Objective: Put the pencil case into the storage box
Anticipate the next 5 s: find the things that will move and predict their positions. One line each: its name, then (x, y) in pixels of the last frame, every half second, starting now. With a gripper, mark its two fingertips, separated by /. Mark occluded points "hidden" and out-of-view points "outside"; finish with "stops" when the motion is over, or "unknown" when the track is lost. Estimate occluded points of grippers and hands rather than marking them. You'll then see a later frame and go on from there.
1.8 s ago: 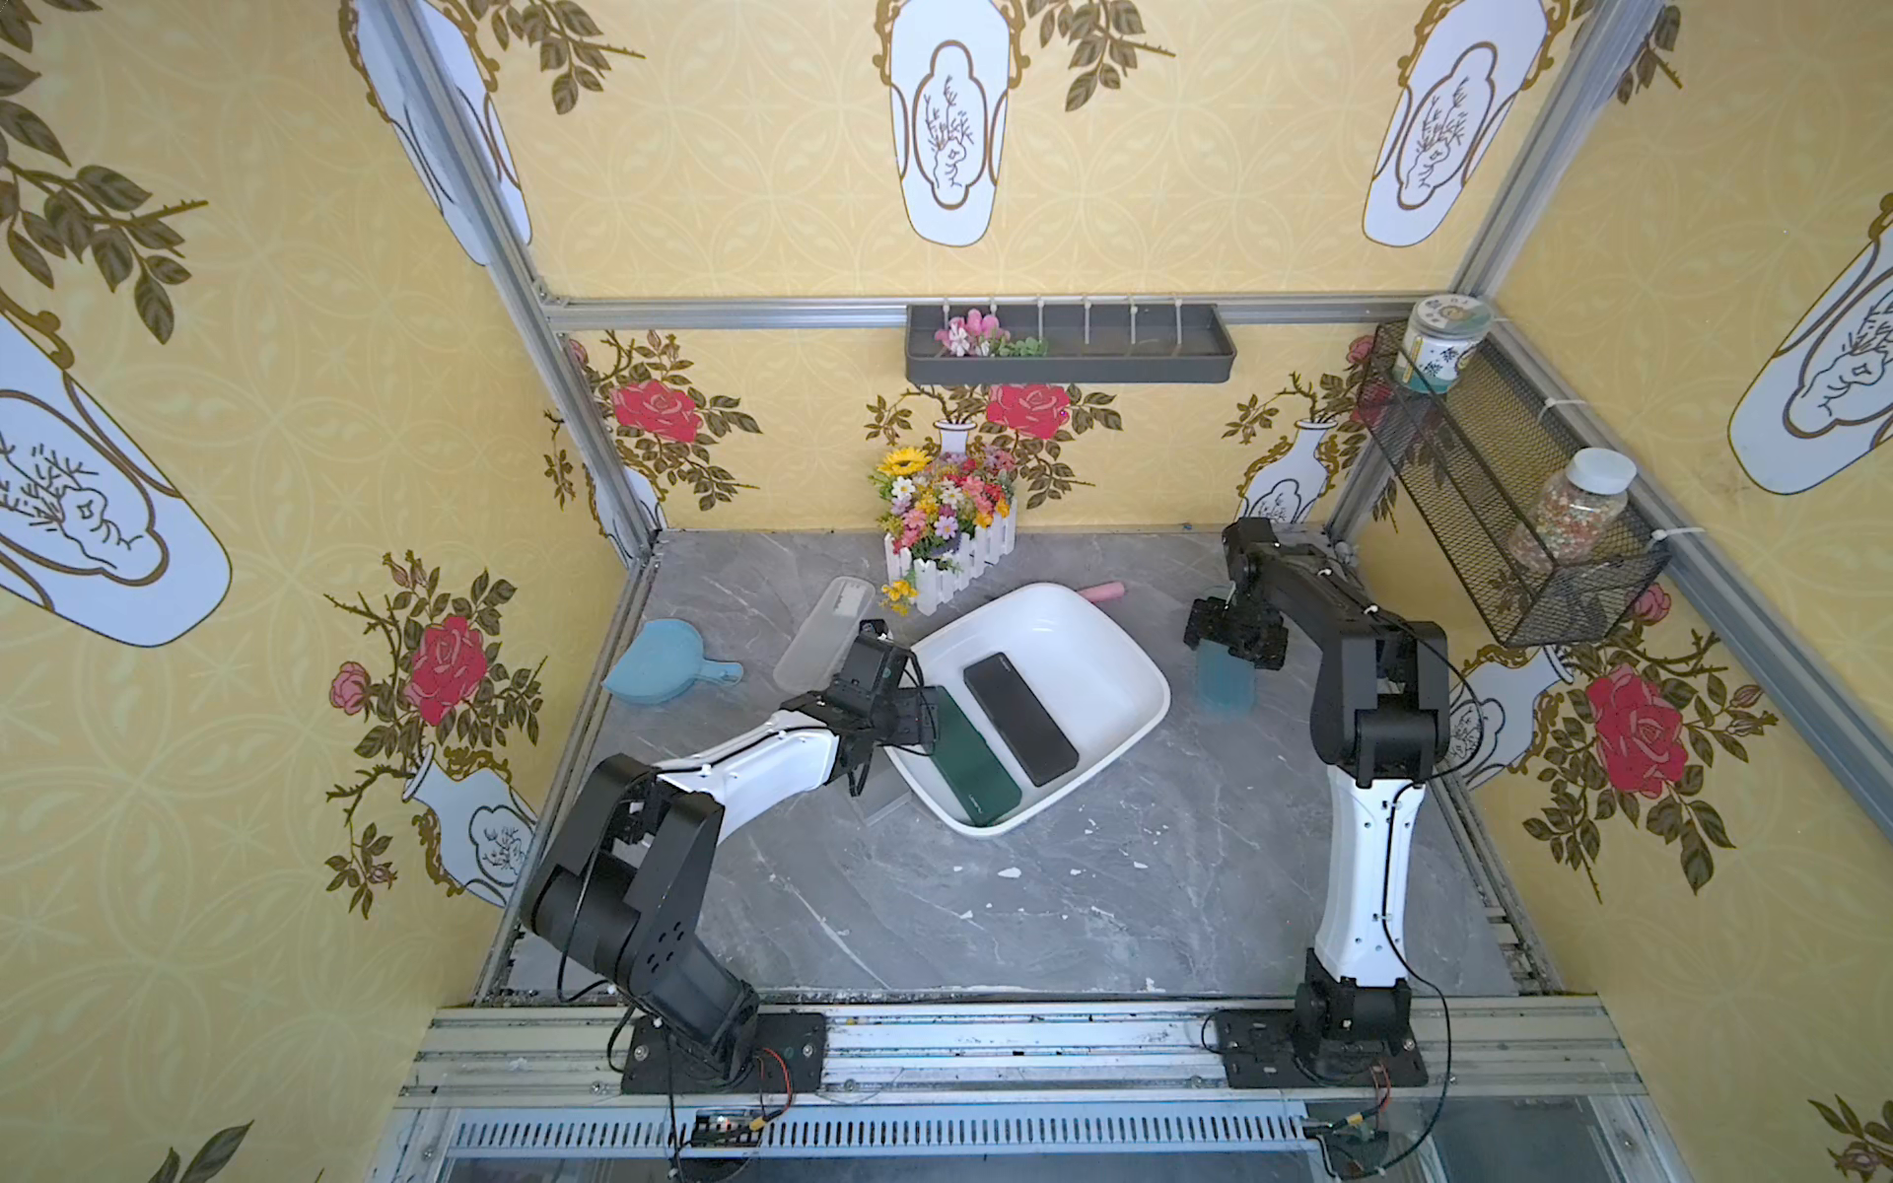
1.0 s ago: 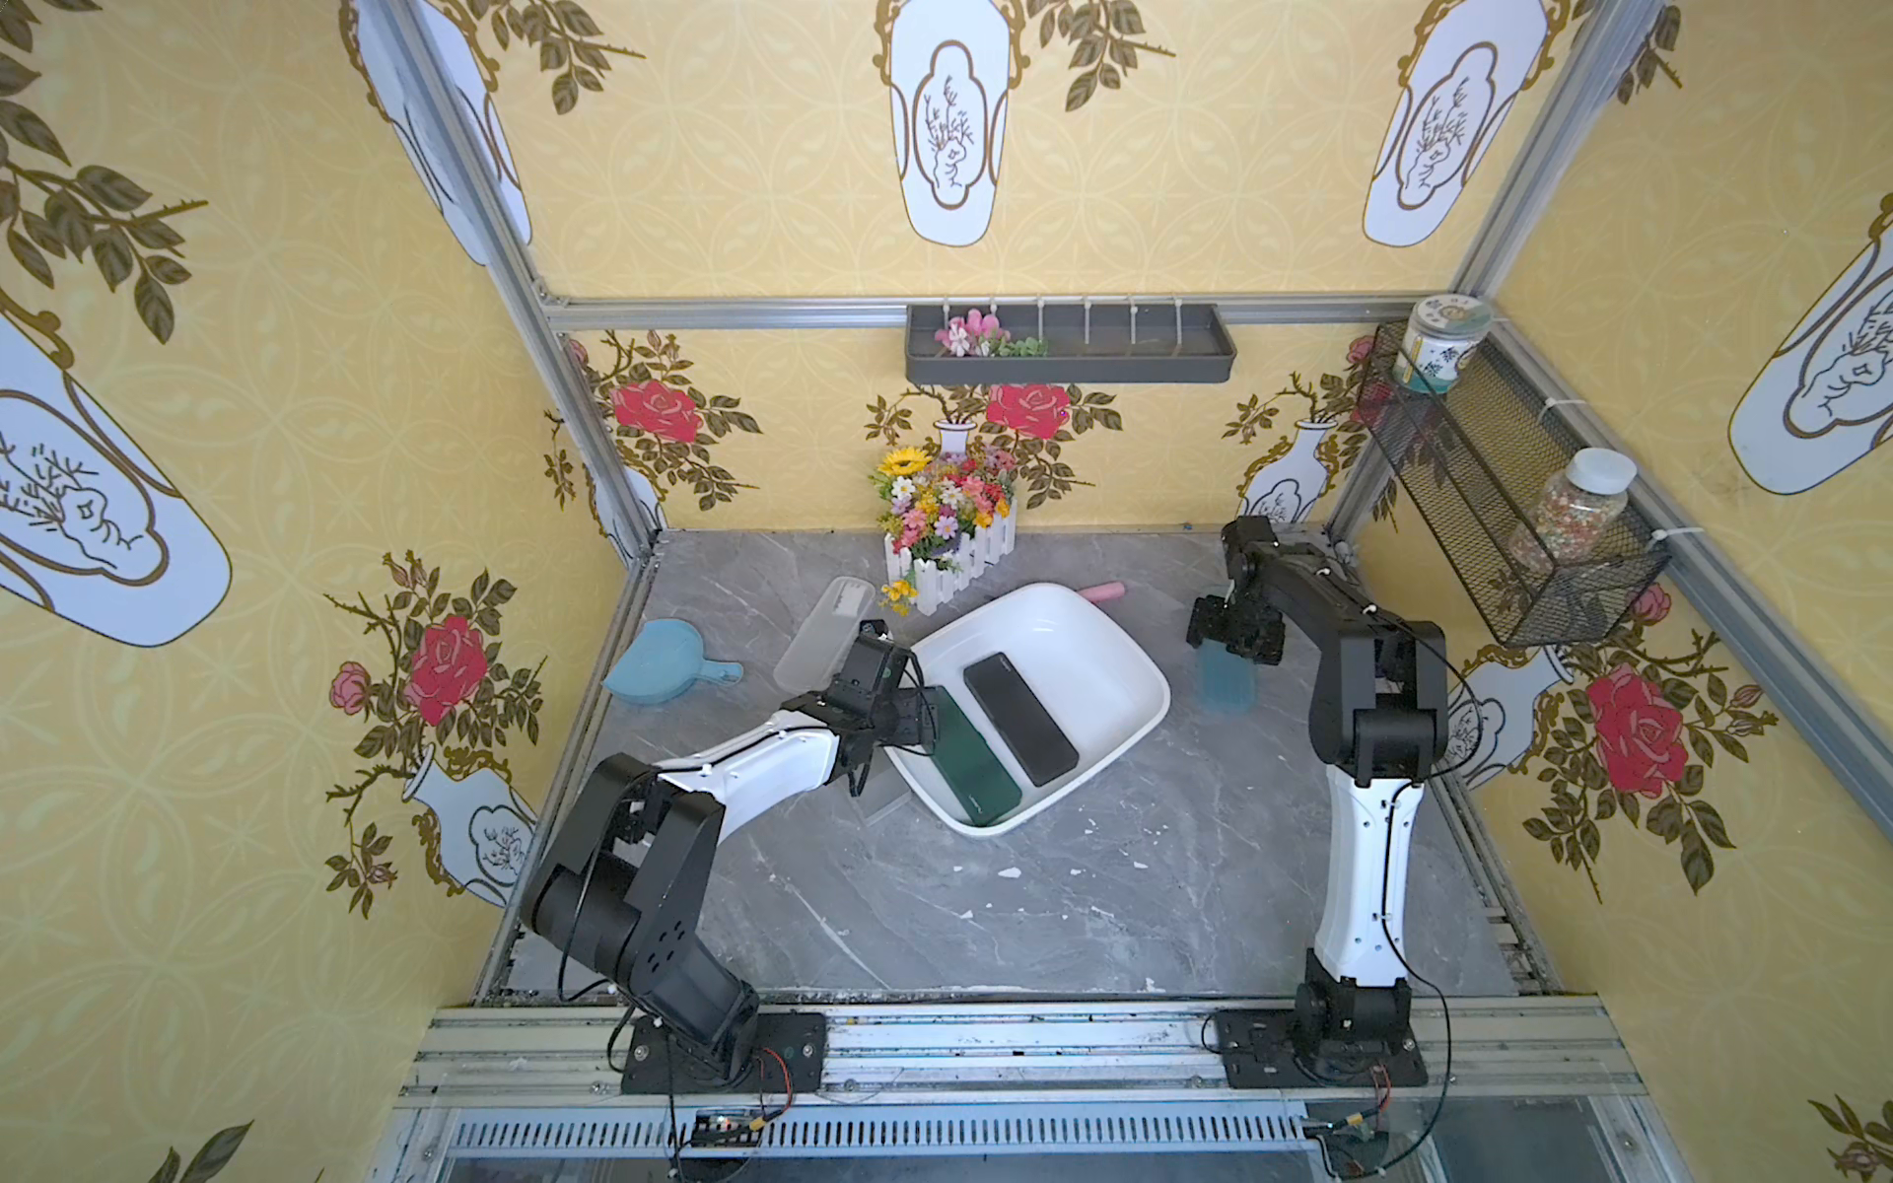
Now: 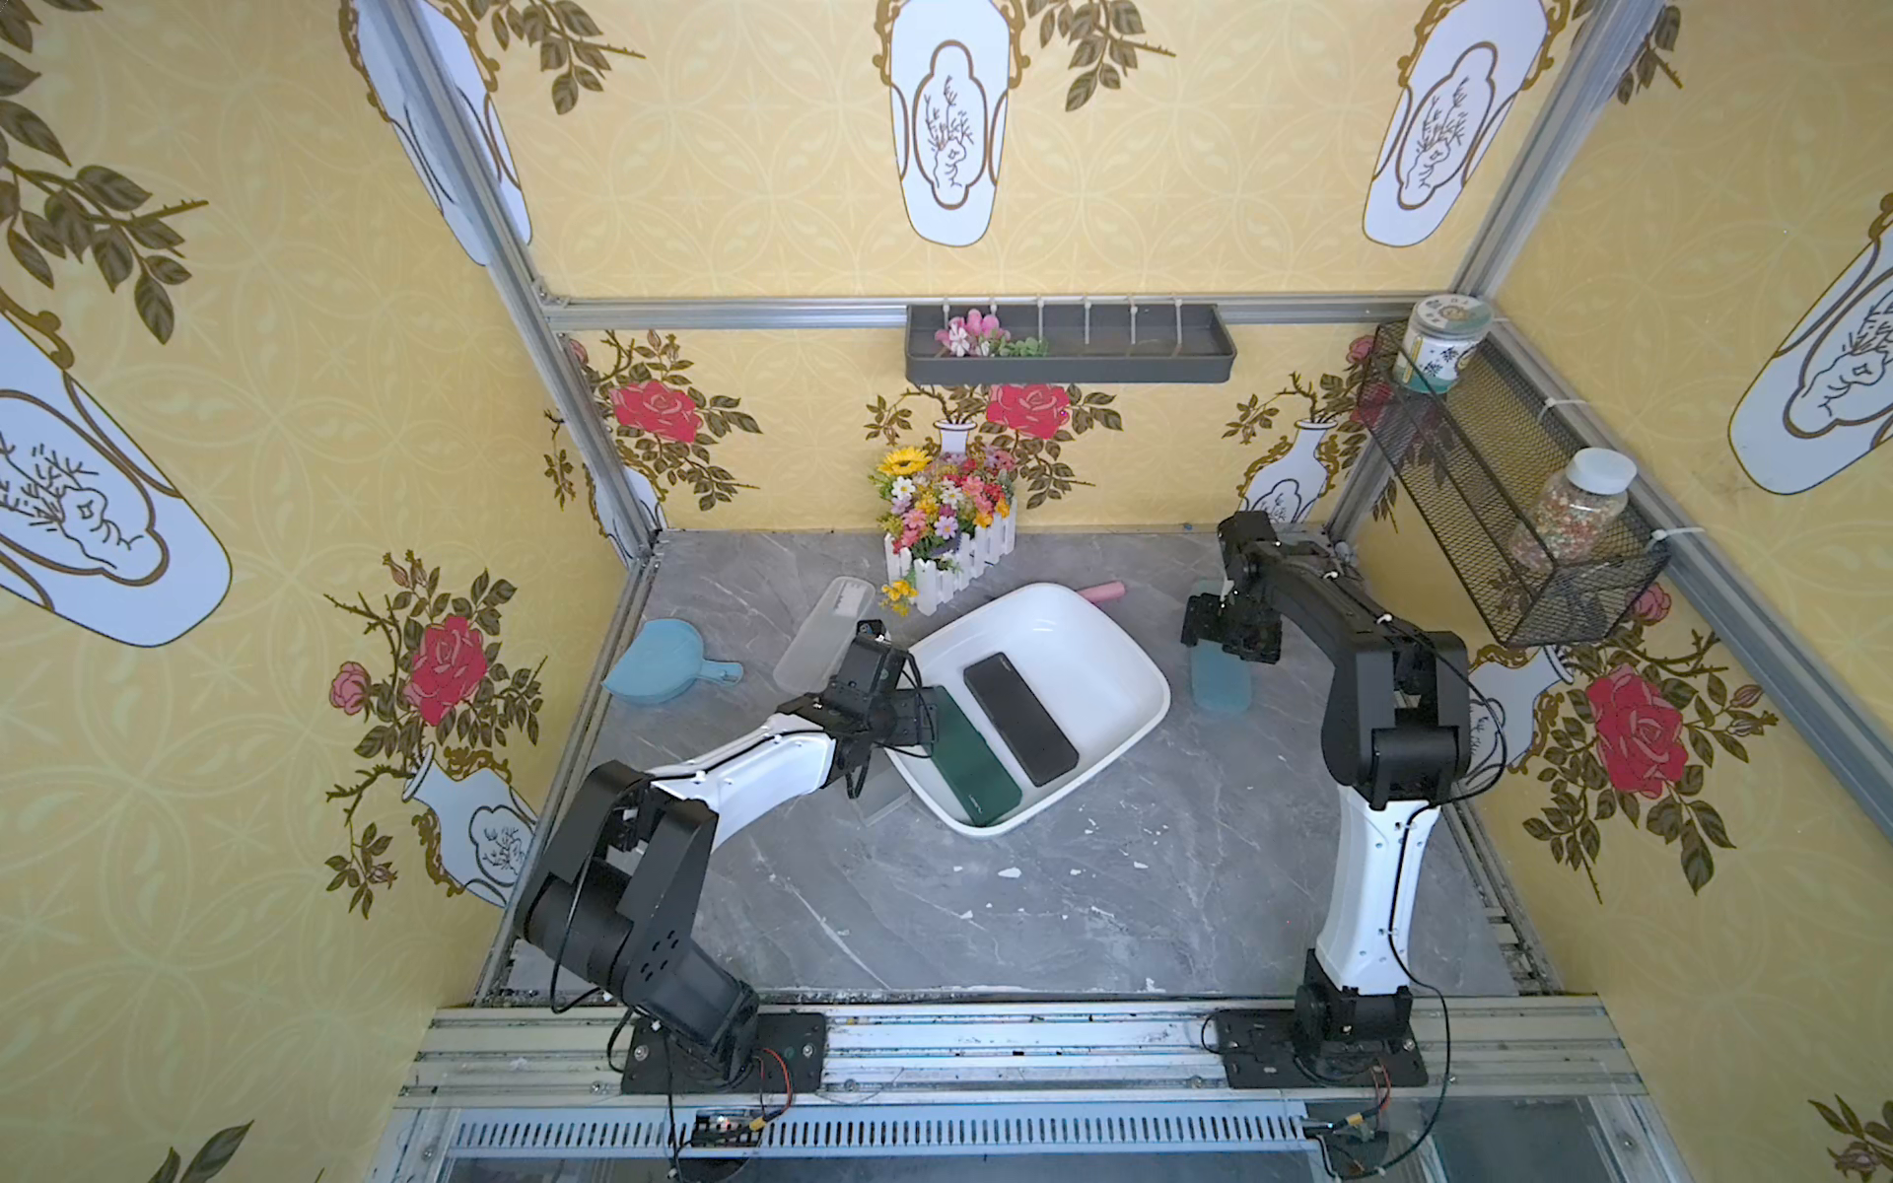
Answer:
light teal pencil case: (1216, 642) (1166, 597) (1093, 605) (1060, 649) (1062, 671) (1070, 682) stops
robot's left gripper: (858, 711)/(928, 708) (858, 711)/(928, 707) (858, 712)/(929, 708) (857, 710)/(927, 706) (856, 711)/(926, 707) (855, 711)/(925, 707) (841, 697)/(913, 686) (772, 733)/(824, 680) (802, 744)/(846, 687) (812, 751)/(856, 697) (811, 758)/(859, 706)
robot's right gripper: (1194, 643)/(1248, 656) (1148, 595)/(1205, 602) (1065, 606)/(1122, 602) (1032, 665)/(1085, 648) (1038, 681)/(1090, 659) (1046, 690)/(1104, 666) (1051, 661)/(1113, 641) (1059, 699)/(1126, 684) (1063, 728)/(1131, 716) stops

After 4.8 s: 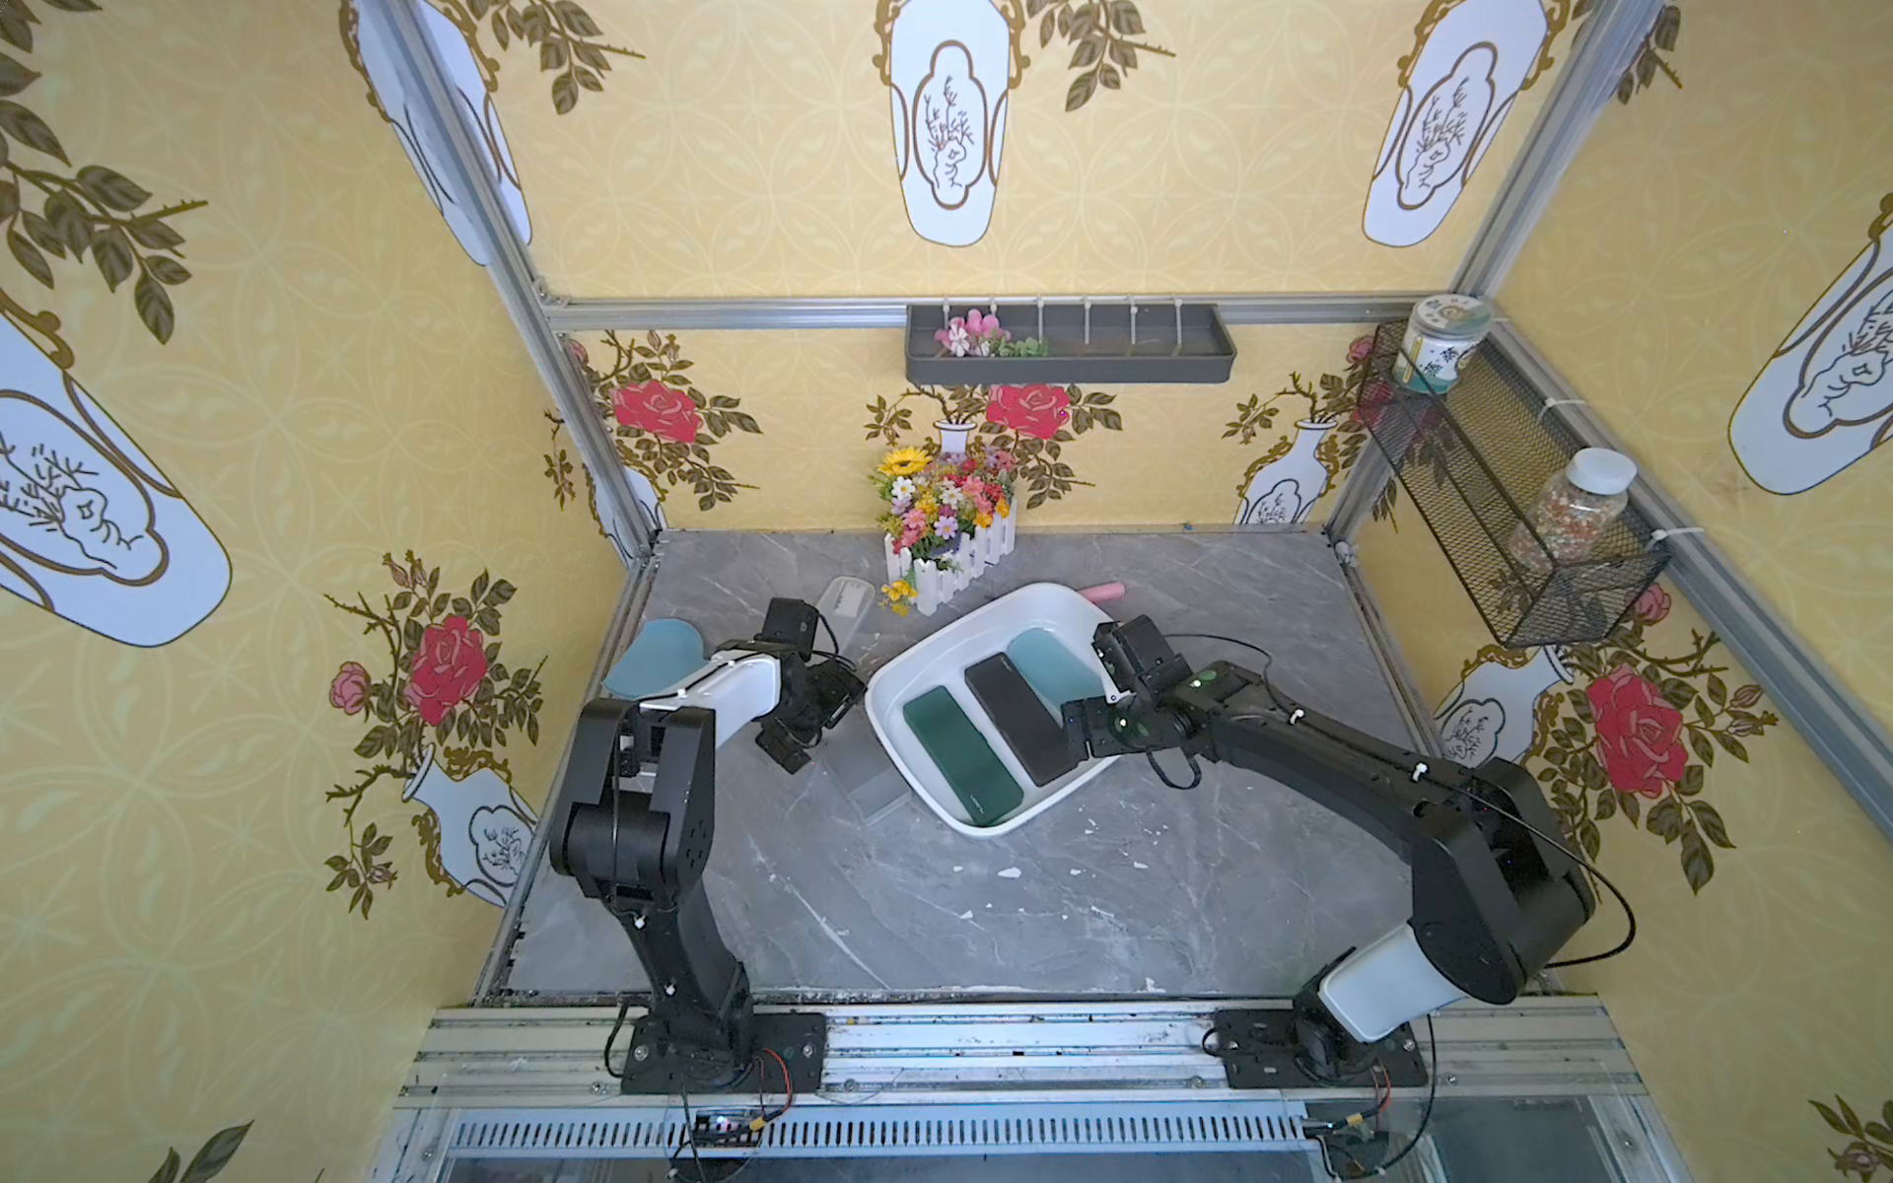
robot's left gripper: (810, 757)/(857, 704) (811, 763)/(860, 712) (812, 766)/(858, 713) (810, 760)/(858, 708) (807, 760)/(855, 720) (794, 772)/(839, 732) (795, 768)/(838, 730) (799, 764)/(839, 726) (799, 737)/(839, 700) (790, 720)/(832, 683) (777, 725)/(820, 688)
robot's right gripper: (1067, 734)/(1134, 724) (1073, 732)/(1141, 725) (1087, 730)/(1155, 725) (1086, 733)/(1154, 729) (1090, 735)/(1157, 732) (1084, 739)/(1151, 736) (1074, 738)/(1140, 734) (1071, 736)/(1137, 733) (1060, 730)/(1126, 725) (1048, 731)/(1113, 726) (1033, 724)/(1093, 719)

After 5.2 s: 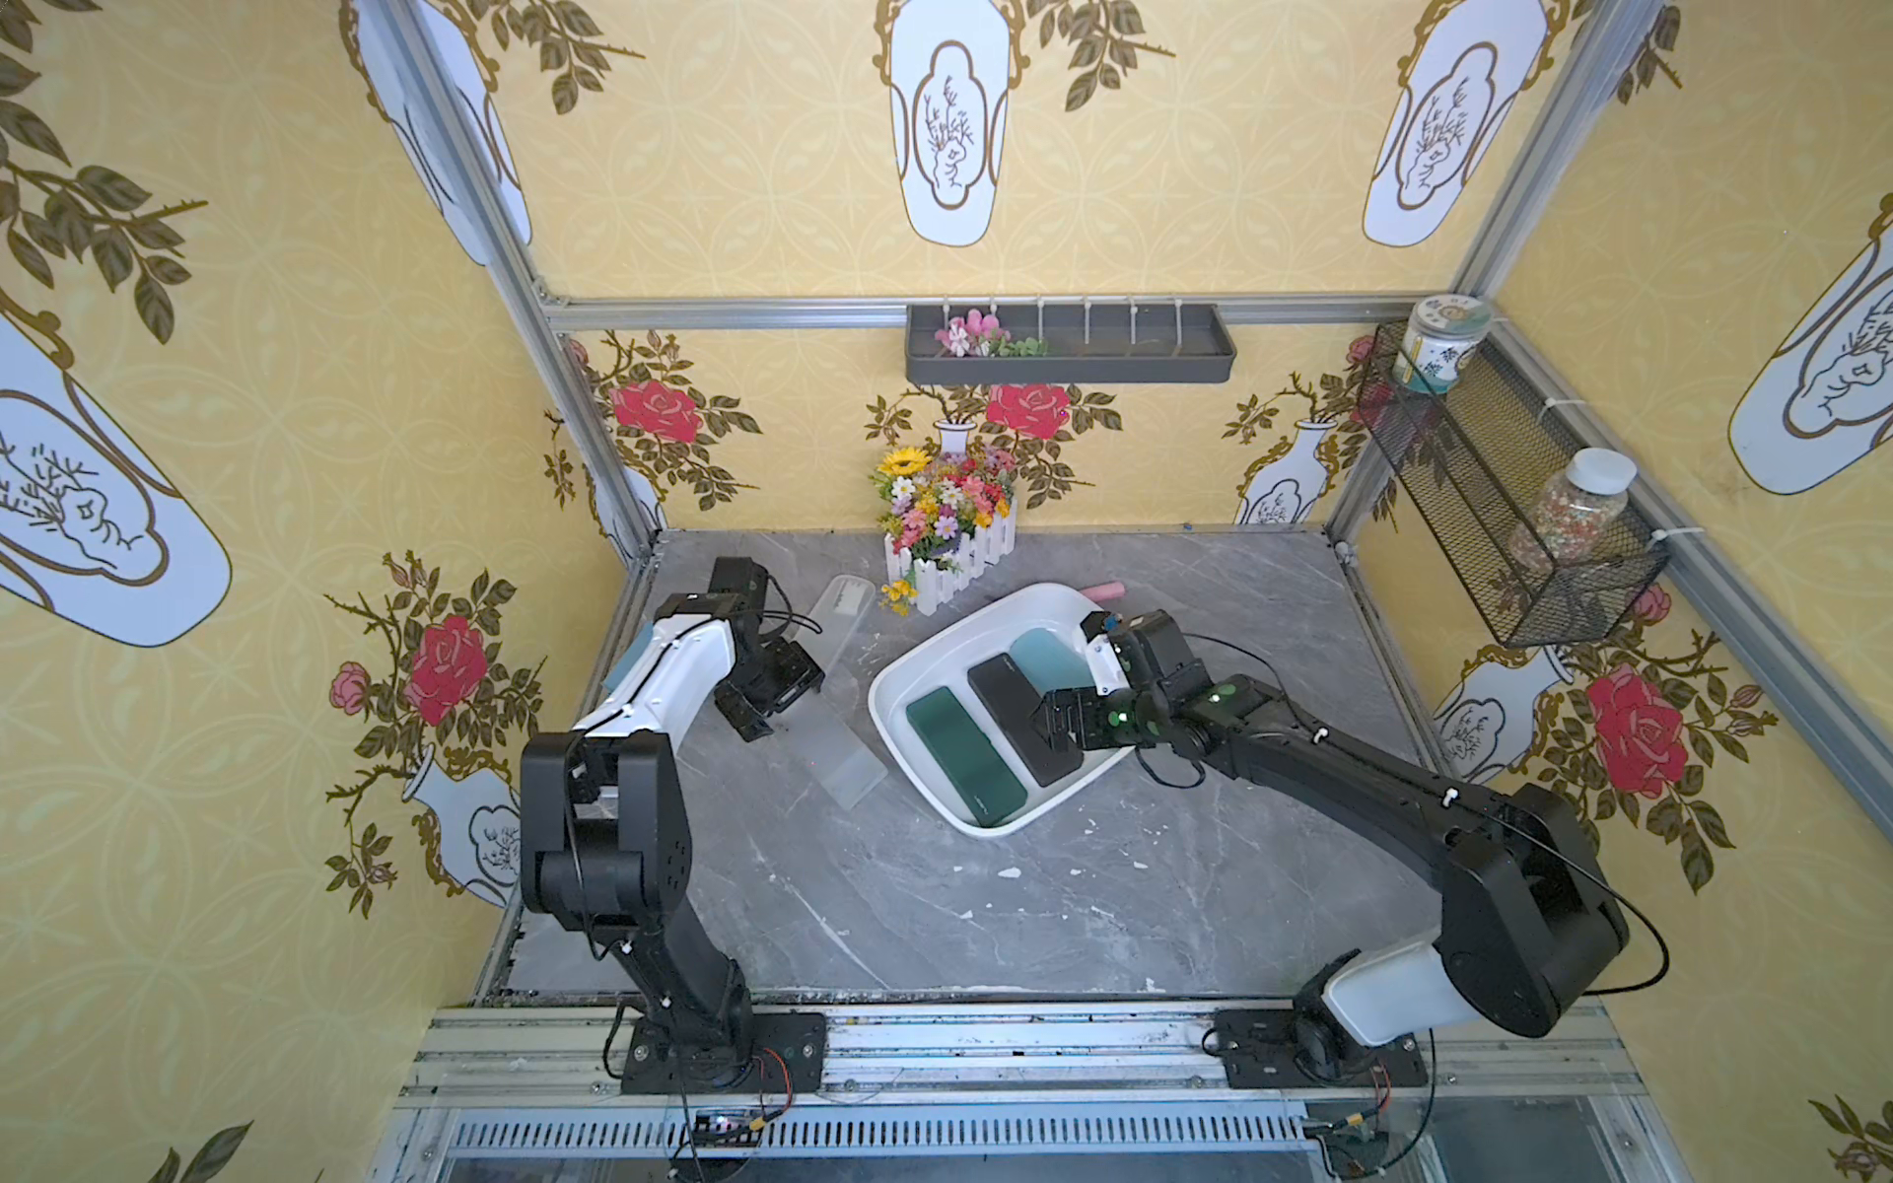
frosted rectangular pencil case: (819, 742) (822, 722) (831, 710) (883, 692) (914, 689) (939, 686) stops
robot's left gripper: (772, 728)/(815, 690) (776, 709)/(819, 671) (793, 693)/(836, 655) (844, 669)/(887, 636) (883, 664)/(927, 633) (898, 662)/(942, 631) stops
robot's right gripper: (1029, 722)/(1089, 717) (1000, 717)/(1052, 713) (972, 713)/(1016, 711) (962, 708)/(1002, 705) (944, 699)/(976, 697) (939, 697)/(965, 697) stops

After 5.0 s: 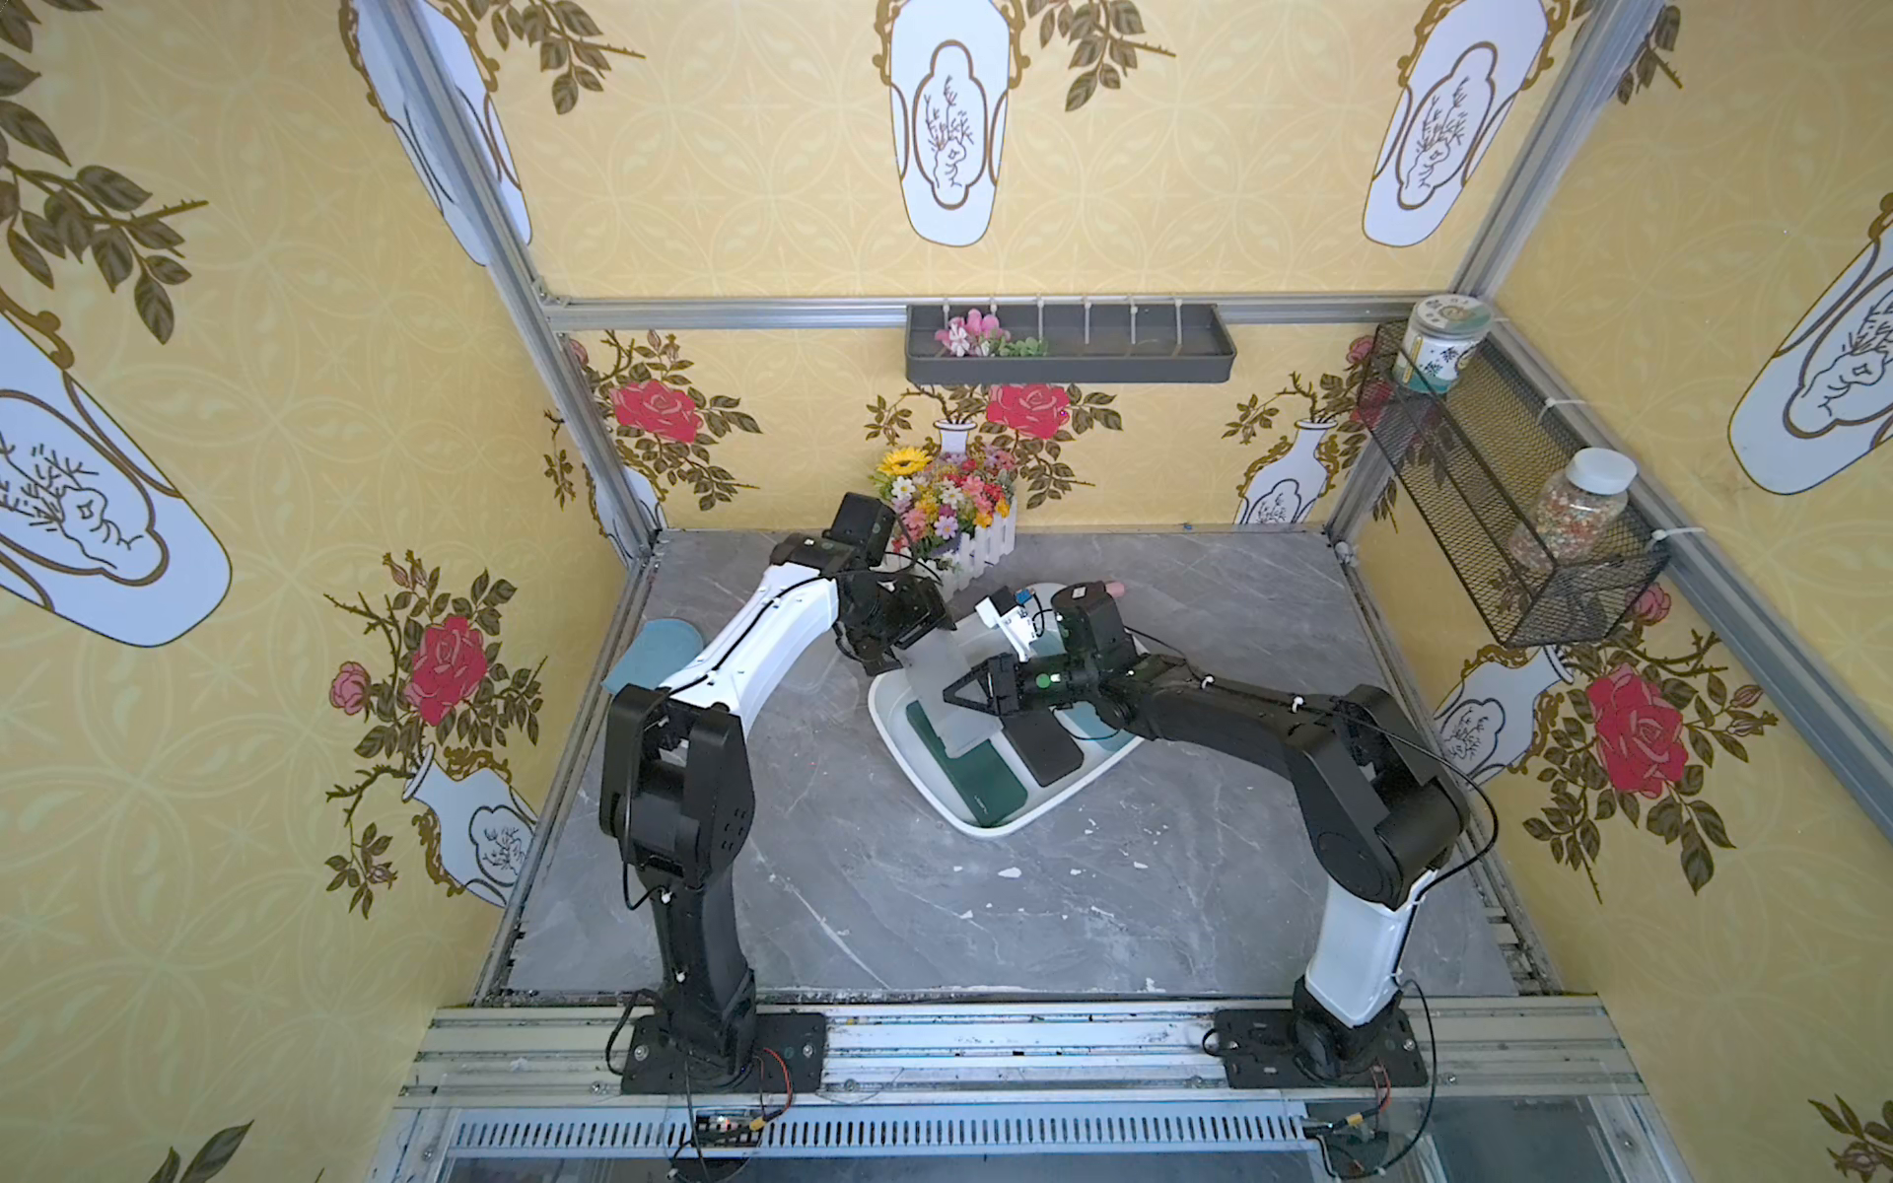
frosted rectangular pencil case: (943, 686) (943, 686) (943, 686) (943, 686) (947, 692) (951, 701) (955, 713) (955, 741) (955, 754) stops
robot's left gripper: (908, 661)/(955, 626) (907, 659)/(955, 624) (904, 655)/(956, 616) (899, 657)/(956, 613) (878, 664)/(936, 619) (825, 672)/(879, 622) (823, 681)/(876, 632) (822, 684)/(874, 634) (822, 687)/(874, 638) (805, 676)/(860, 630) (771, 620)/(838, 596)
robot's right gripper: (944, 695)/(955, 696) (944, 695)/(954, 696) (944, 695)/(954, 696) (945, 695)/(955, 696) (955, 689)/(964, 690) (967, 723)/(977, 724) (962, 736)/(974, 737) (965, 754)/(977, 755) (958, 771)/(976, 773) (955, 745)/(1003, 741) (977, 731)/(1031, 723)

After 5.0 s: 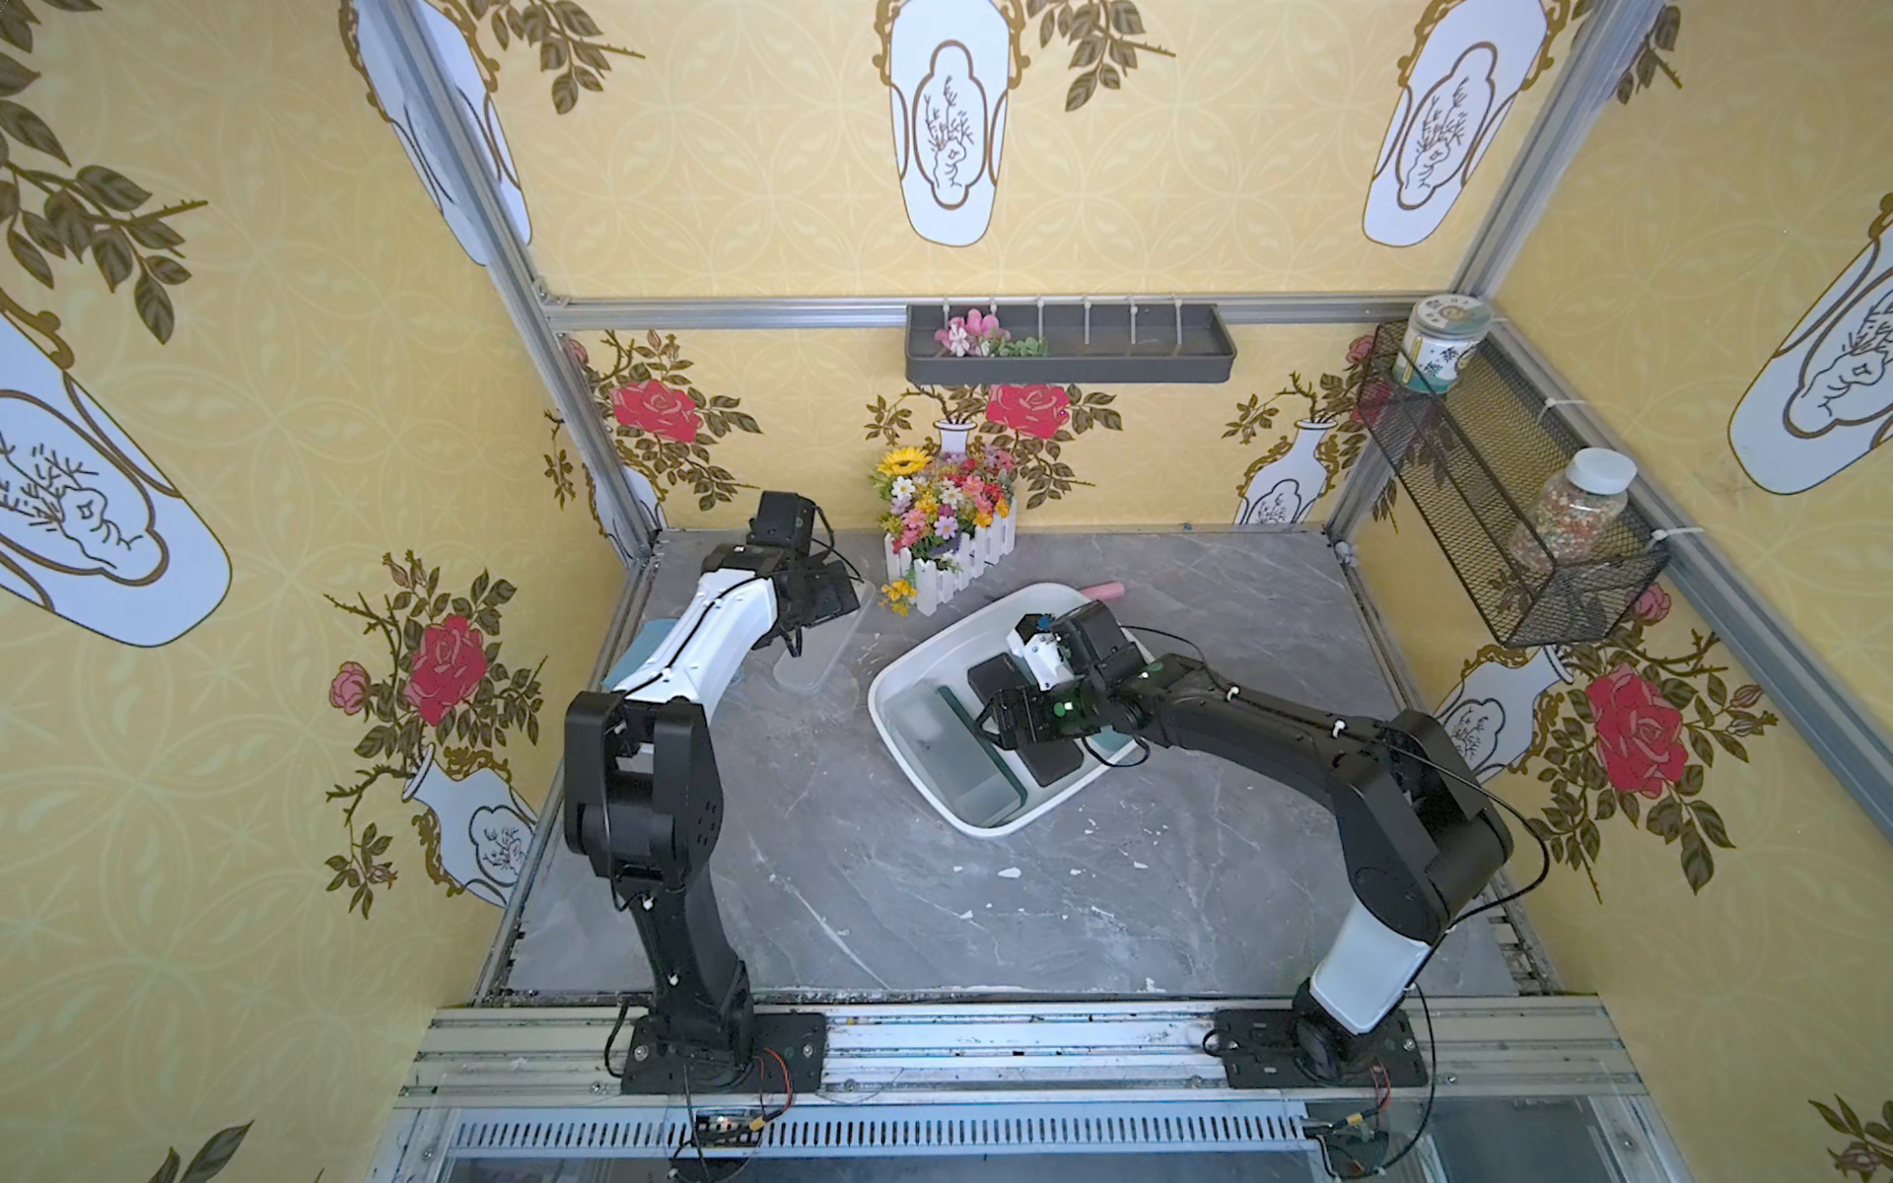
robot's left gripper: (773, 624)/(839, 598) (778, 595)/(843, 594) (800, 605)/(862, 613) (797, 620)/(857, 626) (803, 628)/(862, 634) (811, 634)/(862, 640) (818, 648)/(870, 652) (804, 650)/(857, 654) (791, 636)/(846, 639) stops

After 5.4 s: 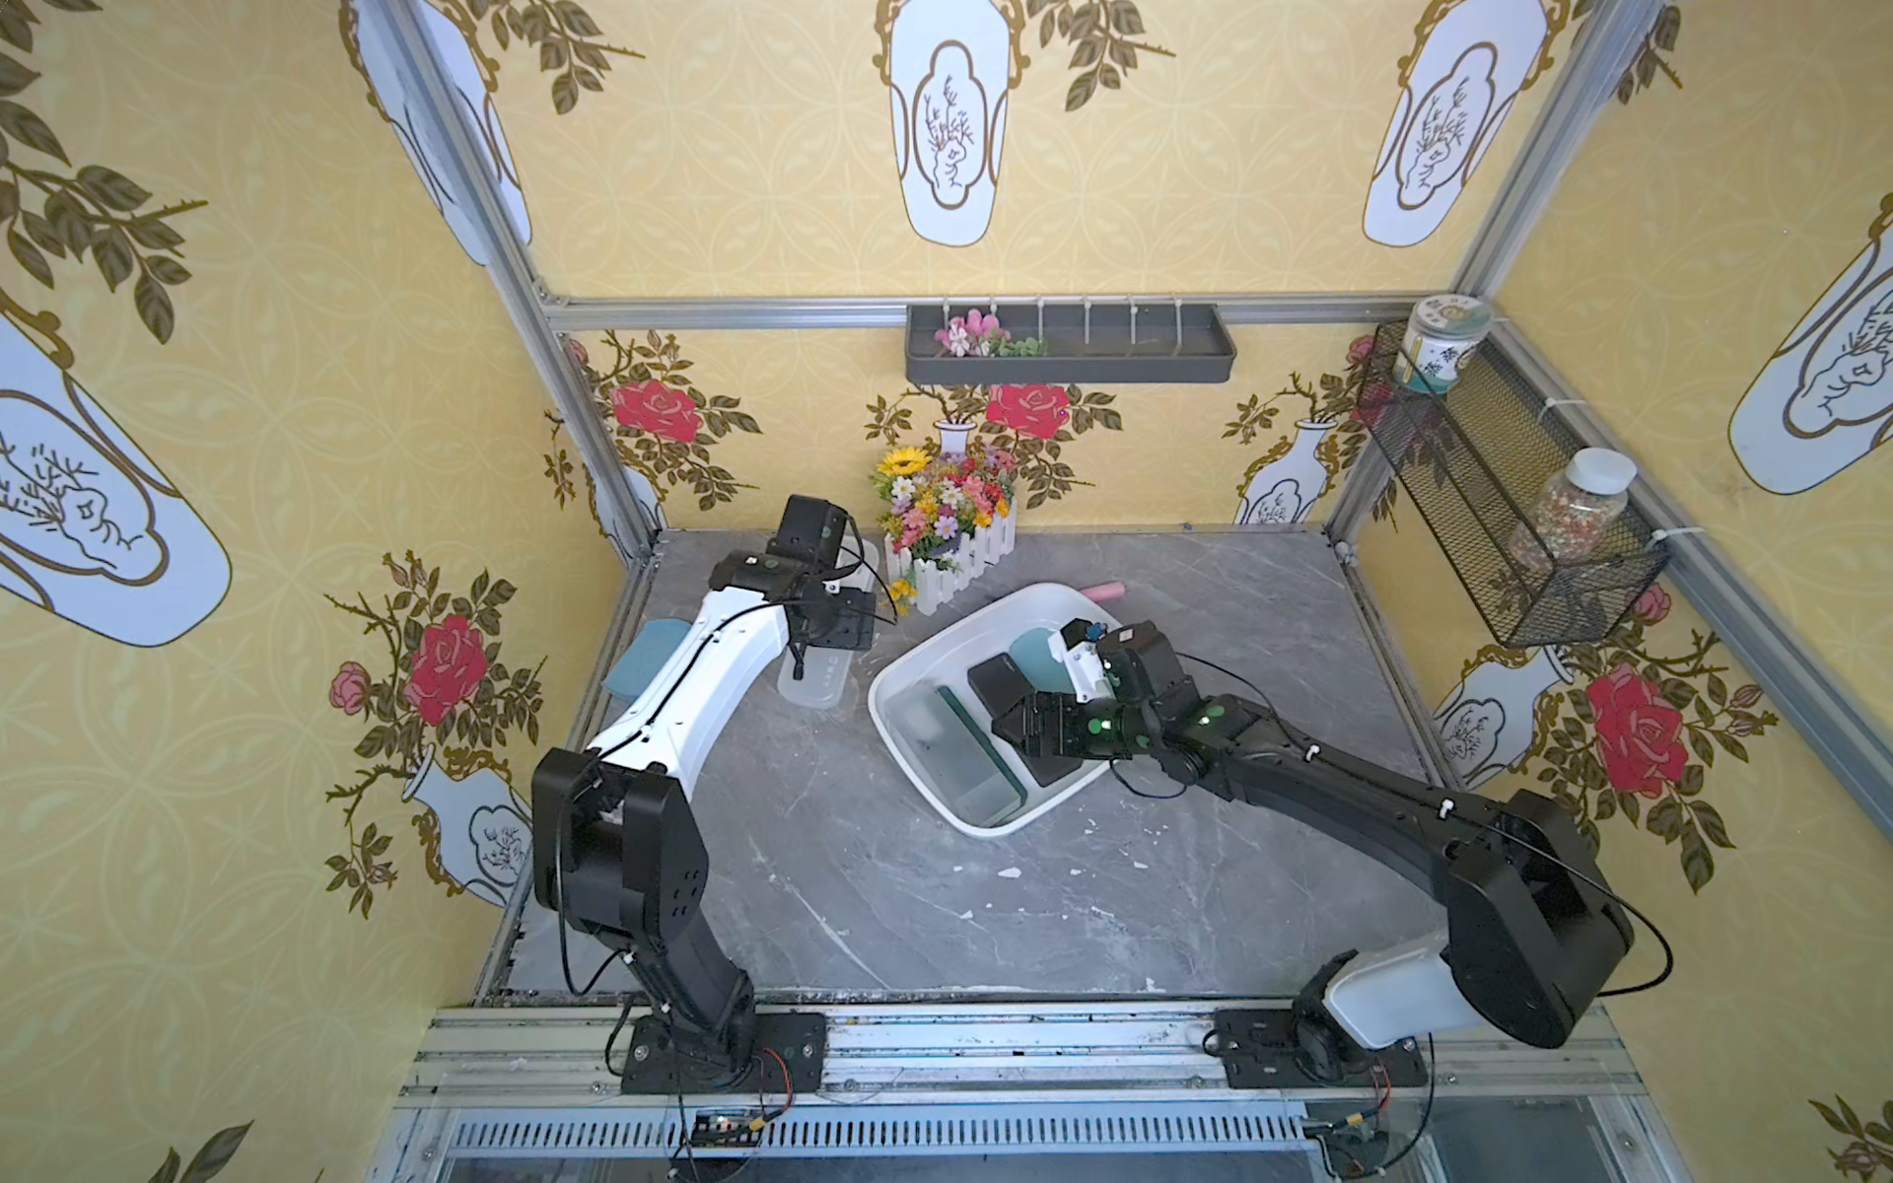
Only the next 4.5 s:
clear rounded pencil case: (825, 645) (852, 645) (901, 654) (939, 669) (966, 683) (981, 691) (986, 698) stops
robot's left gripper: (798, 622)/(861, 627) (826, 621)/(888, 629) (879, 627)/(940, 641) (923, 640)/(983, 659) (947, 659)/(1006, 681) (965, 661)/(1023, 684) (968, 672)/(1027, 695) stops
robot's right gripper: (993, 727)/(1045, 730) (997, 677)/(1049, 682) (1031, 666)/(1080, 681) (1032, 628)/(1067, 657) (1023, 599)/(1049, 631) (1020, 605)/(1038, 628) (1025, 615)/(1033, 626) stops

